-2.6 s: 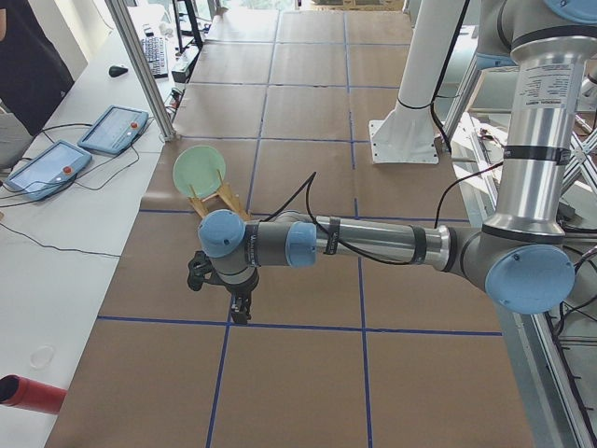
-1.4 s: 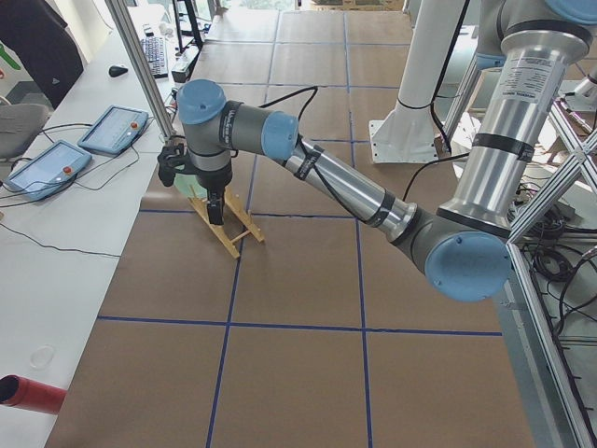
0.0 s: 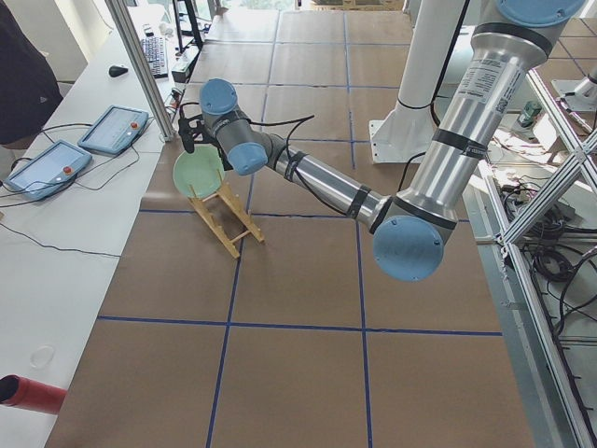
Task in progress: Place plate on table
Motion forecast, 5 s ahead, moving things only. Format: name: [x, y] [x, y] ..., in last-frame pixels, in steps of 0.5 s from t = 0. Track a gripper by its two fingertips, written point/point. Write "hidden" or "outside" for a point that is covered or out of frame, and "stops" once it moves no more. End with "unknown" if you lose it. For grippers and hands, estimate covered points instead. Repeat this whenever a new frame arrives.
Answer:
light green plate: [199, 171] [199, 171] [199, 171] [199, 171] [199, 171] [199, 171] [199, 171] [199, 170] [200, 167] [198, 163] [197, 157]
black robot gripper: [227, 170]/[229, 164] [219, 169]/[222, 164] [211, 168]/[214, 163] [207, 167]/[210, 162] [206, 165]/[209, 160] [206, 163]/[208, 160] [205, 162]/[207, 159] [205, 160]/[207, 157] [205, 156]/[207, 153] [203, 150]/[205, 148] [202, 143]/[204, 140]

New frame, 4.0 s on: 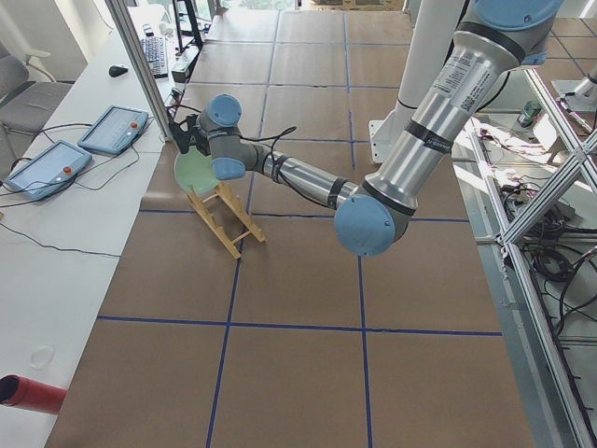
light green plate: [200, 167] [198, 163] [197, 158] [206, 139] [216, 120] [232, 114] [252, 118] [266, 126] [272, 141] [276, 155] [276, 168]
black robot gripper: [205, 156]/[207, 153] [203, 151]/[205, 148] [202, 144]/[204, 141] [207, 119]/[209, 116] [212, 94]/[214, 92] [229, 88]/[230, 86] [252, 95]/[253, 92] [269, 106]/[270, 103] [277, 123]/[278, 120] [284, 137]/[284, 134] [283, 141]/[280, 135]

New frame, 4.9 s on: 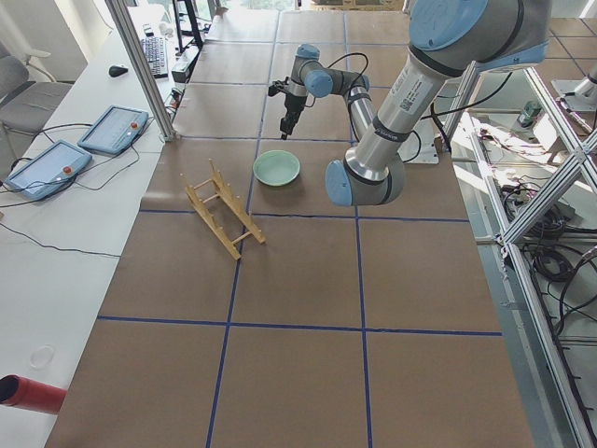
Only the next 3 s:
black robot gripper: [285, 140]/[282, 134] [268, 147]/[265, 142] [251, 154]/[248, 149] [234, 161]/[231, 156] [235, 236]/[234, 230] [237, 313]/[238, 306] [242, 335]/[243, 328]

